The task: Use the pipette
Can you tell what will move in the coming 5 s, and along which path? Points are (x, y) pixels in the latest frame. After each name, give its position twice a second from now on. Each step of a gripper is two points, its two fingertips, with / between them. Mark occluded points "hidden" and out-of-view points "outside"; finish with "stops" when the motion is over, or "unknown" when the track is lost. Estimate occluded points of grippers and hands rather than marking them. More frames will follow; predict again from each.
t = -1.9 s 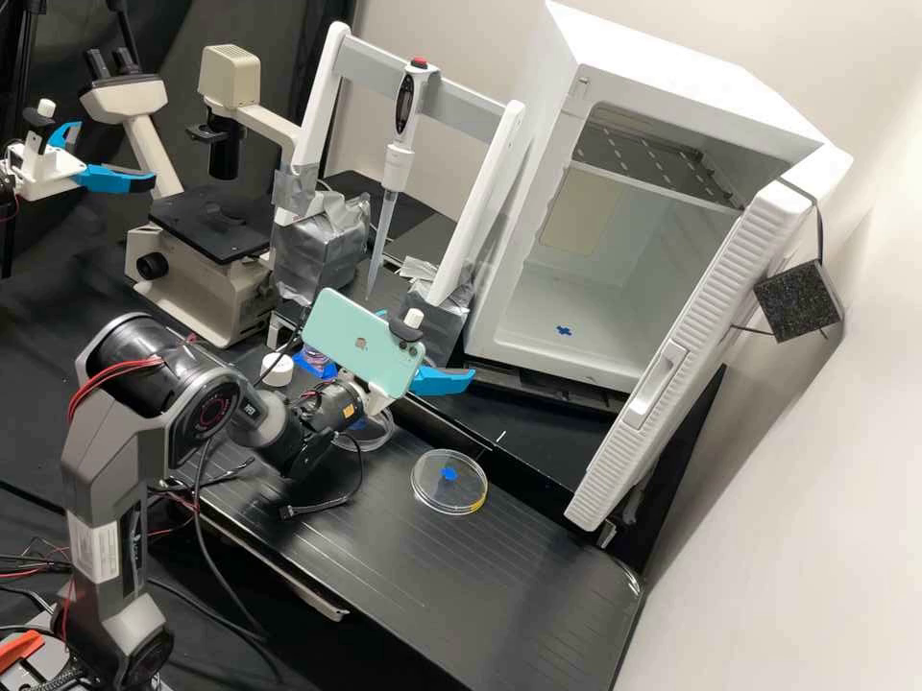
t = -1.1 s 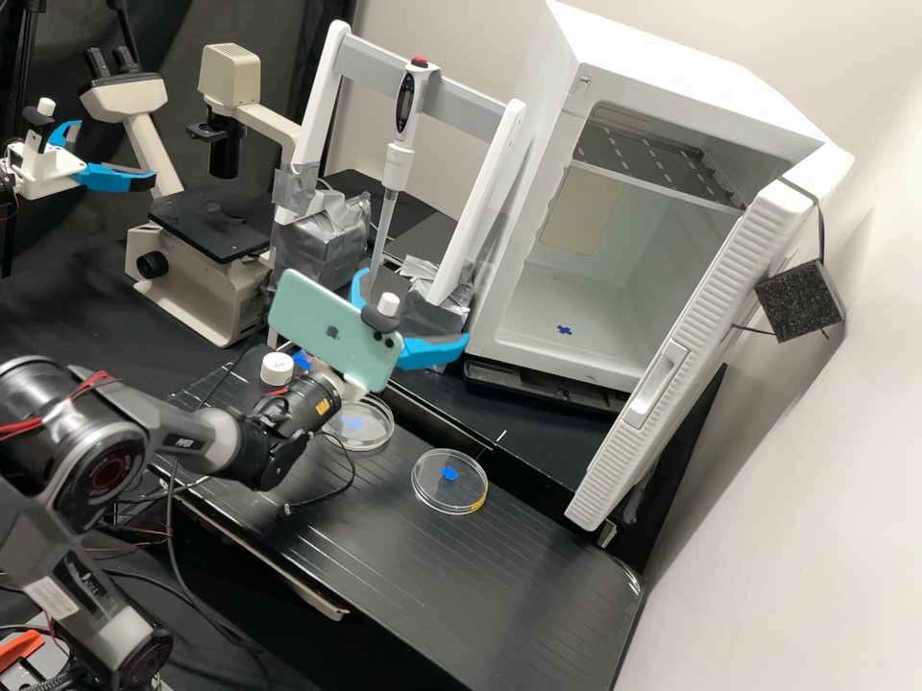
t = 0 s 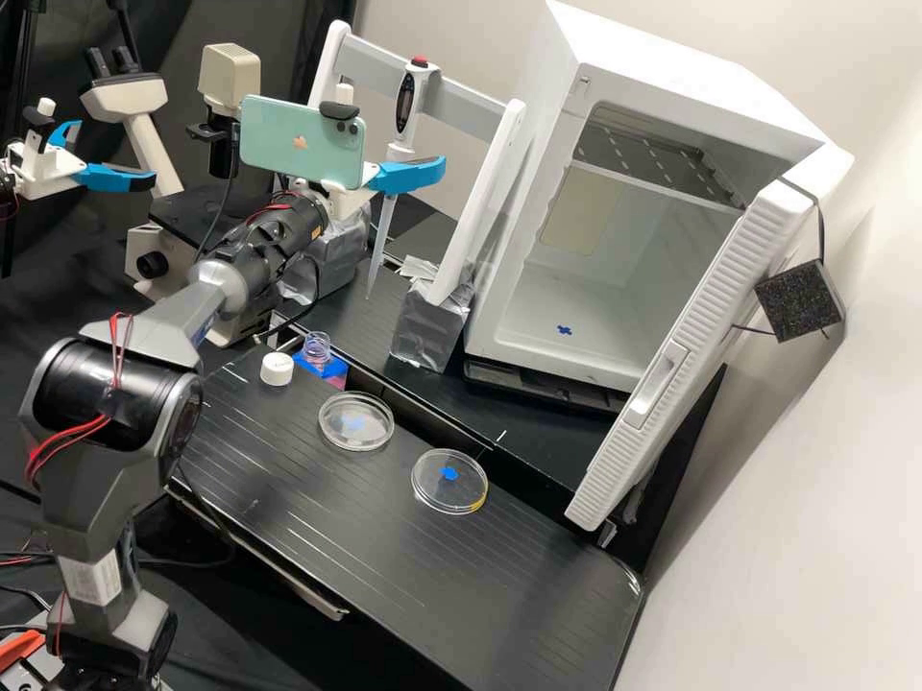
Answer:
white pipette with red button: (396, 166) (396, 166) (396, 166) (396, 166) (397, 166) (400, 167) (398, 166) (398, 157) (402, 144) (395, 170) (390, 186)
robot's right gripper: (440, 165)/(338, 134) (428, 155)/(403, 147) (429, 165)/(404, 157) (430, 165)/(405, 156) (429, 158)/(404, 149) (425, 156)/(399, 147) (421, 156)/(395, 147) (415, 150)/(389, 141) (428, 132)/(401, 120) (421, 161)/(395, 144) (417, 184)/(391, 164)

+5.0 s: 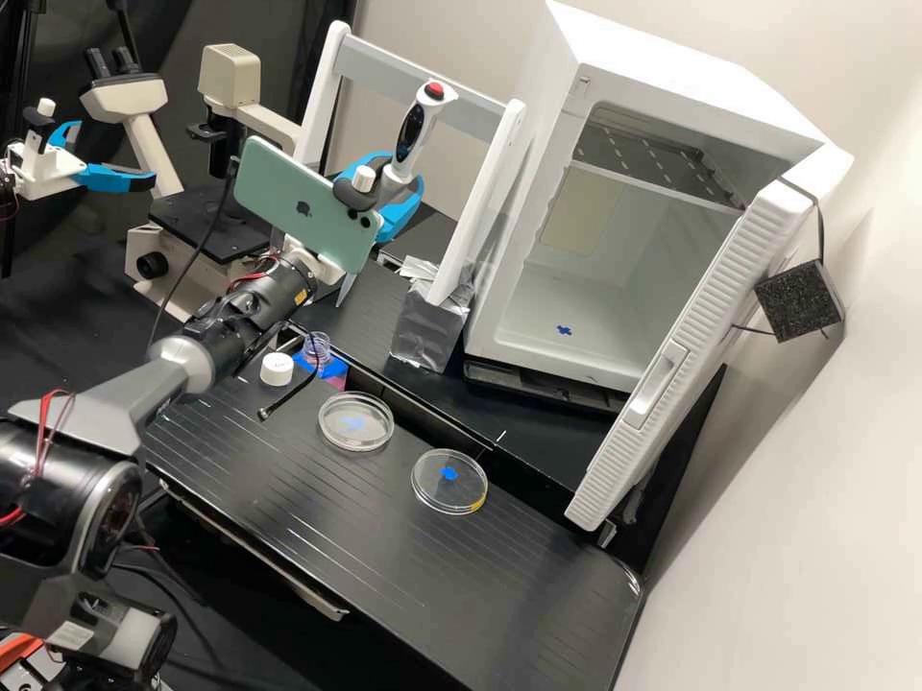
white pipette with red button: (390, 186) (362, 200) (344, 209) (355, 216) (350, 225) (330, 240) (323, 253) (323, 256) (322, 225) (337, 224) (377, 270)
robot's right gripper: (417, 184)/(391, 164) (382, 207)/(355, 190) (363, 205)/(335, 191) (382, 213)/(354, 198) (375, 221)/(347, 205) (350, 233)/(323, 221) (342, 258)/(316, 247) (344, 255)/(318, 243) (342, 204)/(312, 192) (345, 210)/(312, 199) (414, 276)/(382, 255)

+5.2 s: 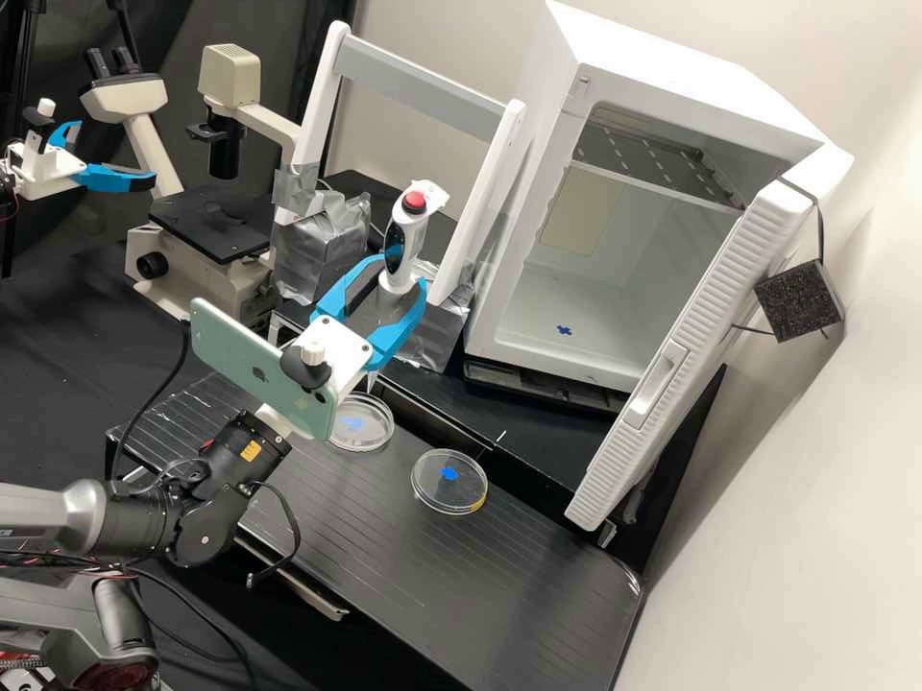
white pipette with red button: (393, 288) (376, 269) (349, 223) (298, 72) (373, 130) (401, 124) (393, 138) (382, 148) (378, 156) (386, 161) (386, 162)
robot's right gripper: (420, 291)/(389, 270) (413, 299)/(383, 278) (376, 224)/(341, 208) (330, 81)/(293, 73) (400, 115)/(370, 107) (429, 111)/(400, 101) (422, 126)/(394, 114) (389, 138)/(362, 126) (395, 140)/(367, 128) (405, 147)/(378, 134) (447, 169)/(346, 122)

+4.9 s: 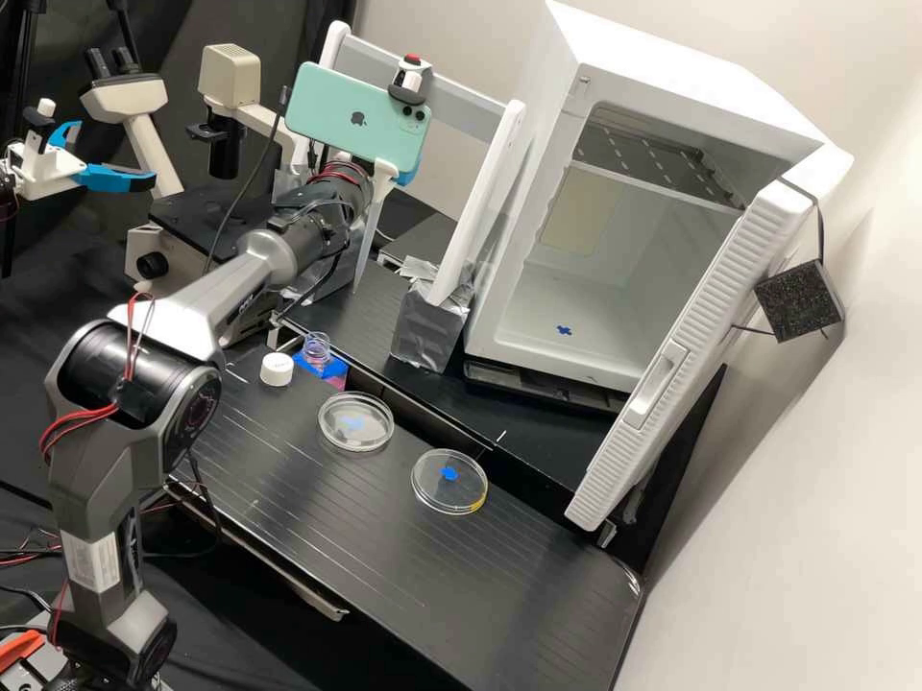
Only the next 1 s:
robot's right gripper: (445, 169)/(344, 123) (447, 192)/(348, 141) (500, 345)/(419, 271)

